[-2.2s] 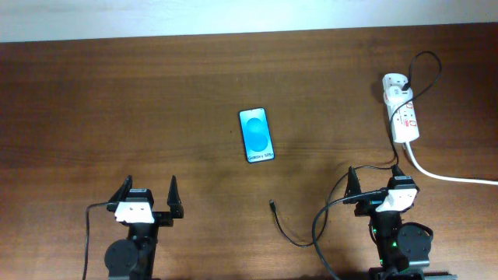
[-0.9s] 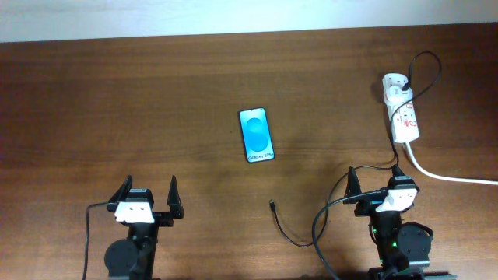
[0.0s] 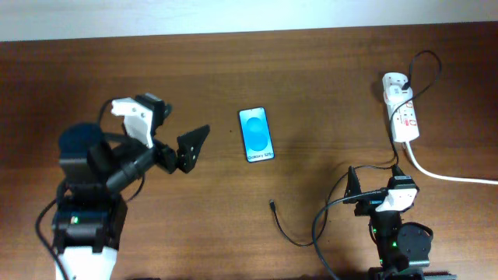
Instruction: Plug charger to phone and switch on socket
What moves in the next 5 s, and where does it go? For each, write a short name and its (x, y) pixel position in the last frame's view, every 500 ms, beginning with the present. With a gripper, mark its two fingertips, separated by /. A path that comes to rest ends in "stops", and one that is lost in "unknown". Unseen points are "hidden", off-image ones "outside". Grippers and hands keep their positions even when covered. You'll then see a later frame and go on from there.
robot's left gripper: (159, 114)/(198, 130) (214, 117)/(252, 119) (223, 136)/(258, 127) (243, 136)/(276, 126) (240, 136)/(272, 127) (228, 137)/(261, 128) (244, 128)/(279, 123) (240, 143)/(272, 133) (241, 139)/(274, 133) stops

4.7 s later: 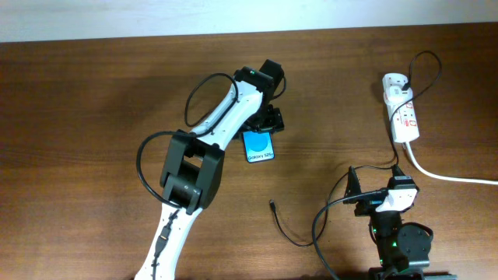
robot's left gripper: (240, 138)/(272, 132) (242, 136)/(269, 131) (243, 137)/(268, 132) (242, 139)/(268, 134) (241, 142)/(267, 137) (240, 146)/(270, 140) (239, 146)/(271, 141) (240, 147)/(271, 141) (242, 147)/(269, 142) (241, 145)/(267, 141) (247, 135)/(269, 123)

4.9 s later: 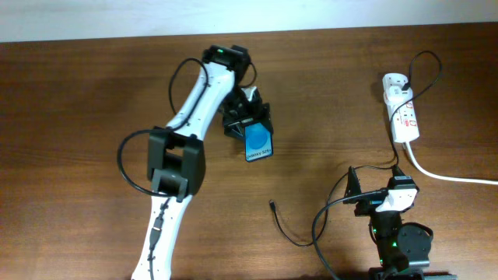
blue-screen smartphone: (258, 138) (244, 96) (244, 87) (239, 84) (233, 81) stops
robot's left gripper: (248, 140)/(272, 132) (241, 108)/(248, 83) (244, 98)/(246, 70) (241, 98)/(242, 68) (232, 95)/(232, 65) stops
robot's right gripper: (352, 168)/(393, 166) (352, 168)/(393, 166) (352, 168)/(393, 166) (352, 168)/(393, 166) (352, 168)/(393, 166) (352, 168)/(393, 166) (352, 168)/(393, 166) (352, 168)/(393, 166) (335, 178)/(369, 156) (280, 127)/(309, 118) (222, 89)/(251, 85)

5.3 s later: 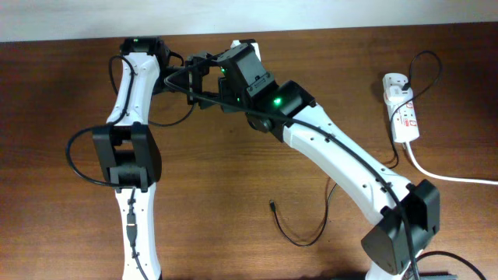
robot's left gripper: (232, 94)/(232, 64) (232, 95)/(232, 64) (232, 97)/(231, 58) (232, 90)/(231, 65) (232, 87)/(231, 66) (232, 86)/(232, 69) (232, 81)/(232, 73) (232, 79)/(232, 77) (221, 81)/(222, 81) stops
robot's right gripper: (224, 86)/(246, 83) (231, 85)/(240, 83) (238, 82)/(239, 82) (241, 74)/(241, 75) (240, 84)/(241, 85) (237, 81)/(237, 82) (233, 80)/(233, 81) (226, 59)/(242, 95) (281, 156)/(306, 153) (276, 218)/(288, 219) (269, 214)/(279, 215)

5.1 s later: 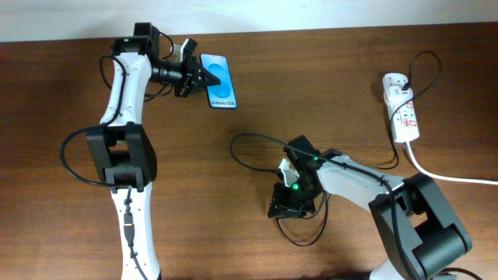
blue-screen smartphone: (219, 82) (222, 73) (222, 56) (227, 50) (229, 50) (227, 45) stops
black charger cable: (360, 166) (357, 163) (342, 144) (327, 125) (325, 123) (323, 121) stops
robot's left gripper: (218, 83)/(219, 82) (218, 83)/(219, 82) (224, 63)/(224, 62) (230, 57)/(230, 57) (232, 49)/(232, 49) (227, 46)/(227, 46) (227, 45)/(227, 45) (220, 43)/(220, 43) (221, 44)/(221, 44) (223, 44)/(223, 44) (225, 45)/(225, 45)
robot's right gripper: (271, 215)/(279, 216) (276, 215)/(278, 216) (253, 149)/(253, 149) (243, 118)/(243, 118) (233, 112)/(234, 112) (235, 107)/(235, 107) (231, 108)/(232, 108) stops

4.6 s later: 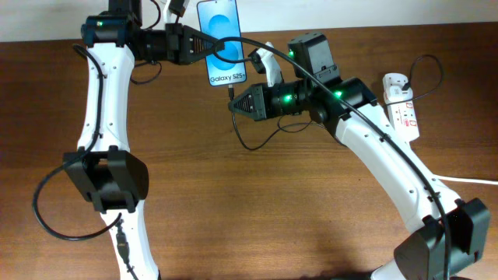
blue-screen smartphone: (222, 42) (225, 43) (224, 47) (225, 51) (232, 68) (253, 124) (244, 119) (239, 130) stops
black charger cable: (321, 119) (321, 119) (320, 120) (321, 121) (326, 128) (339, 152) (336, 146) stops
robot's left gripper: (223, 44)/(223, 44) (226, 45)/(226, 45) (225, 49)/(225, 49) (224, 49)/(224, 49) (223, 65)/(223, 64) (264, 126)/(264, 126) (245, 119)/(245, 119) (238, 134)/(241, 132) (201, 132)/(230, 123) (115, 70)/(157, 59) (115, 70)/(157, 60)
robot's right gripper: (230, 106)/(230, 106) (230, 106)/(230, 106) (230, 106)/(230, 106) (230, 105)/(230, 105) (235, 117)/(258, 116) (318, 130)/(359, 136) (327, 125)/(368, 133) (327, 121)/(367, 129) (341, 119)/(382, 127) (424, 94)/(458, 115) (438, 96)/(469, 117)

